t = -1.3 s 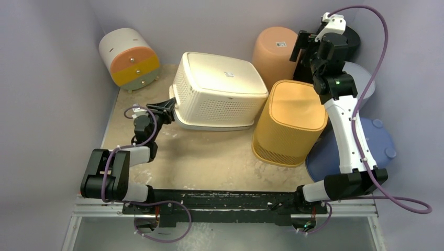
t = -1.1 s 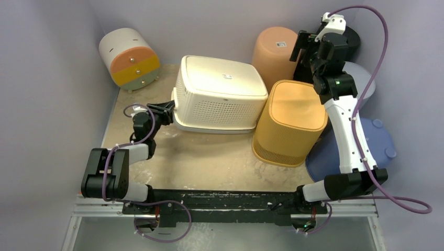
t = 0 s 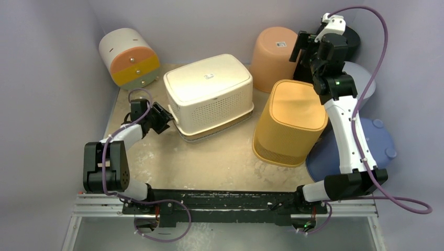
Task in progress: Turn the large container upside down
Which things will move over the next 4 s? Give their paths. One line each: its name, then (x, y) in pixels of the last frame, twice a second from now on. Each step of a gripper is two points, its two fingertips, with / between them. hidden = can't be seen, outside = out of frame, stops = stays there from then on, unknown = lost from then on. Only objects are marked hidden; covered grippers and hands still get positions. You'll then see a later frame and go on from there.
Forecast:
large cream perforated basket: (209, 96) (200, 95) (202, 91) (204, 87) stops
robot's left gripper: (169, 125)/(175, 118) (160, 128)/(168, 121) (162, 127)/(167, 118) (163, 104)/(163, 96) (147, 78)/(153, 69) (161, 68)/(173, 59) (178, 75)/(192, 69) stops
robot's right gripper: (296, 48)/(321, 52) (295, 49)/(320, 53) (294, 50)/(320, 53) (295, 51)/(320, 54) (266, 58)/(290, 57) (227, 70)/(249, 64) (231, 70)/(255, 68) stops

